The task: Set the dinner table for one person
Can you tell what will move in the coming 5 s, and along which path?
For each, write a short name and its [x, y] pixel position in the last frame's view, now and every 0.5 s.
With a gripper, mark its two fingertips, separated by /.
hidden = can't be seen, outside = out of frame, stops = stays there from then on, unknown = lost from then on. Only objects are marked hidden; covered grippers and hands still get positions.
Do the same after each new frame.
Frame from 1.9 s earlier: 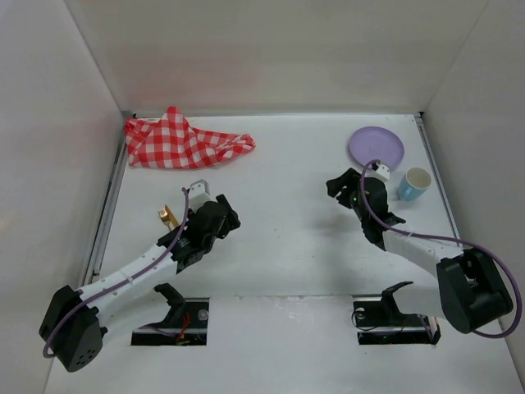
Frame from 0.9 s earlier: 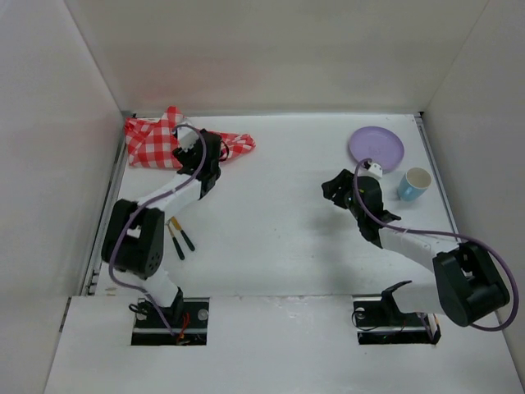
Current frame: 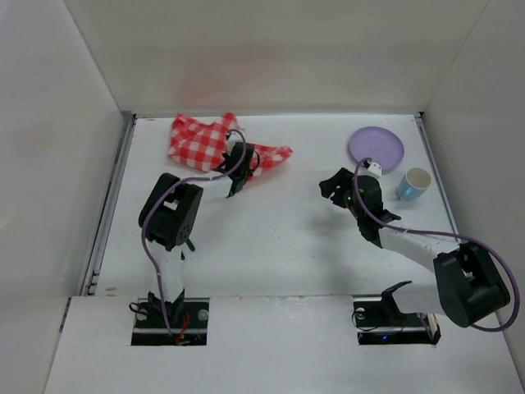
red checkered cloth: [223, 148] [255, 186] [257, 189] [279, 181] [279, 179] [273, 178] [270, 176] [267, 179] [266, 178] [268, 176] [269, 167]
robot's left gripper: [239, 168]/[242, 167] [215, 188]/[235, 186] [214, 211]/[237, 204] [227, 184]/[231, 182] [216, 174]/[231, 166] [248, 202]/[267, 194] [240, 186]/[255, 175] [250, 204]/[268, 198] [259, 212]/[280, 209] [267, 196]/[287, 194] [253, 170]/[257, 169]
robot's right gripper: [321, 182]/[334, 189] [318, 179]/[335, 187] [277, 166]/[290, 172] [285, 203]/[288, 204] [305, 187]/[319, 195] [299, 188]/[310, 194] [295, 159]/[295, 159] [282, 178]/[300, 179] [295, 175]/[314, 180] [295, 169]/[302, 173] [283, 145]/[295, 153]

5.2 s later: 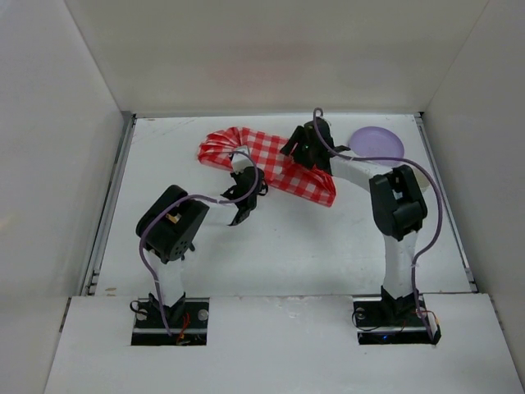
red checkered cloth: [269, 163] [266, 162] [269, 166] [272, 169] [272, 169] [270, 169] [265, 168] [259, 164] [266, 186] [274, 205] [277, 213]
robot's left gripper: [254, 175]/[257, 174] [241, 127]/[243, 126] [223, 176]/[239, 174] [196, 198]/[214, 191] [188, 217]/[203, 205] [199, 204]/[201, 202] [183, 214]/[193, 202] [200, 204]/[201, 202] [191, 197]/[192, 195] [190, 199]/[191, 197] [186, 204]/[187, 202]
robot's right gripper: [282, 151]/[295, 160] [281, 120]/[281, 120] [286, 157]/[287, 157] [297, 179]/[312, 185] [307, 196]/[324, 202] [308, 180]/[324, 188] [301, 186]/[318, 194] [292, 165]/[292, 165] [304, 177]/[318, 181] [317, 223]/[335, 230] [295, 231]/[314, 234]

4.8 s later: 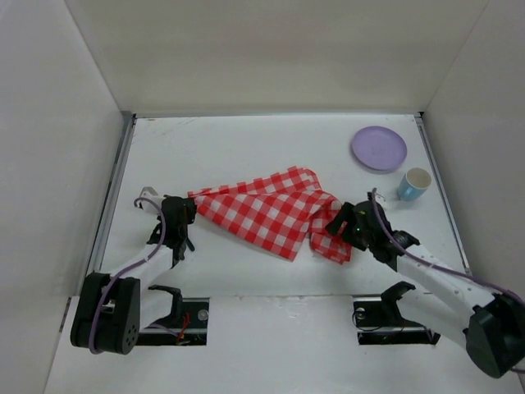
red checkered cloth: [277, 213] [277, 213] [271, 190] [255, 133] [256, 162] [261, 175] [270, 177] [271, 181] [271, 183] [271, 176] [270, 184]
robot's left gripper: [189, 200]/[190, 198] [187, 205]/[188, 203] [192, 196]/[193, 194] [178, 165]/[179, 163] [176, 206]/[177, 204] [183, 206]/[185, 204] [190, 206]/[191, 205] [190, 209]/[192, 207] [190, 208]/[191, 207] [189, 207]/[190, 205] [191, 217]/[193, 215]
robot's right gripper: [325, 227]/[343, 237] [290, 226]/[311, 228] [292, 185]/[294, 185] [287, 130]/[304, 130] [295, 205]/[319, 206] [284, 210]/[287, 211] [270, 149]/[294, 149] [320, 200]/[333, 204] [326, 219]/[341, 229] [340, 190]/[341, 191] [351, 199]/[370, 209]

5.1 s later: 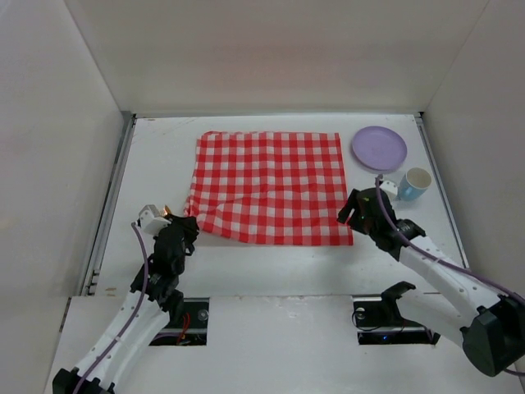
red checkered cloth: [269, 188] [269, 189] [271, 189] [275, 189] [280, 190] stops
purple plate: [379, 149] [379, 149] [379, 149] [379, 149] [379, 149] [379, 149] [379, 149] [379, 149] [364, 140] [346, 148] [307, 170]
robot's left gripper: [188, 221]/[192, 217] [179, 214]/[189, 207] [203, 225]/[212, 219] [206, 228]/[215, 223] [229, 213]/[232, 212] [232, 216]/[241, 214] [231, 217]/[241, 216] [230, 216]/[239, 214] [229, 216]/[239, 214] [223, 213]/[232, 210] [219, 213]/[229, 210]
robot's right gripper: [341, 213]/[360, 221] [340, 225]/[357, 232] [340, 230]/[351, 233] [358, 221]/[364, 225] [358, 180]/[365, 186] [366, 150]/[368, 158] [367, 164]/[369, 173] [369, 164]/[370, 172] [370, 167]/[370, 167] [378, 141]/[378, 141] [312, 185]/[312, 185]

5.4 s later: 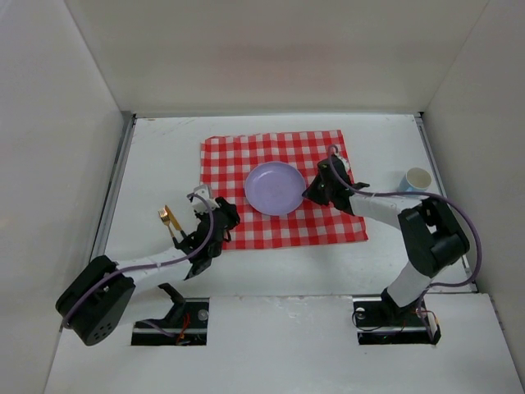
light blue mug: [414, 184] [414, 184] hidden [412, 184] [397, 176] [354, 142] [333, 136] stops
robot's left gripper: [223, 208]/[234, 204] [224, 207]/[235, 204] [240, 212]/[252, 210] [245, 211]/[258, 210] [245, 212]/[258, 211] [245, 213]/[258, 212] [244, 214]/[258, 213] [243, 213]/[257, 212] [222, 201]/[228, 199] [187, 235]/[194, 231] [178, 241]/[186, 236]
robot's right gripper: [304, 194]/[304, 194] [299, 191]/[310, 196] [427, 153]/[433, 160] [421, 184]/[431, 197] [421, 189]/[421, 190] [364, 118]/[365, 118] [345, 133]/[346, 134] [338, 130]/[349, 133] [347, 145]/[347, 145] [323, 183]/[323, 183] [318, 180]/[319, 181]

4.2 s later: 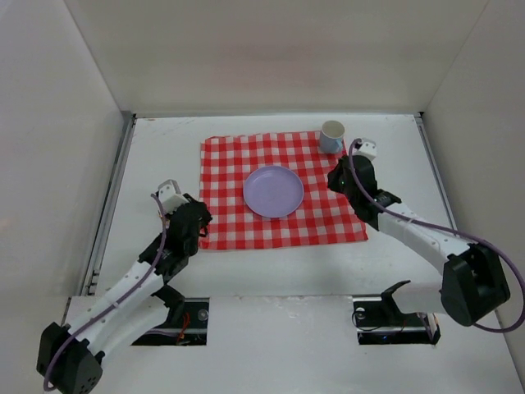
gold knife with dark handle: hidden hidden [180, 227] [180, 227] [180, 227] hidden hidden [318, 185] stops
robot's left gripper: [199, 206]/[204, 204] [183, 240]/[191, 235] [178, 238]/[186, 234] [181, 237]/[186, 235] [186, 213]/[190, 211] [263, 187]/[268, 186] [311, 187]/[315, 186] [319, 193]/[323, 192] [315, 198]/[324, 196] [256, 185]/[269, 182] [165, 247]/[175, 238]
robot's right gripper: [330, 173]/[330, 173] [321, 179]/[321, 179] [317, 182]/[317, 182] [313, 183]/[318, 185] [314, 180]/[319, 181] [342, 174]/[351, 180] [348, 176]/[357, 183] [348, 177]/[356, 184] [348, 177]/[356, 184] [349, 177]/[355, 183] [339, 181]/[346, 186]

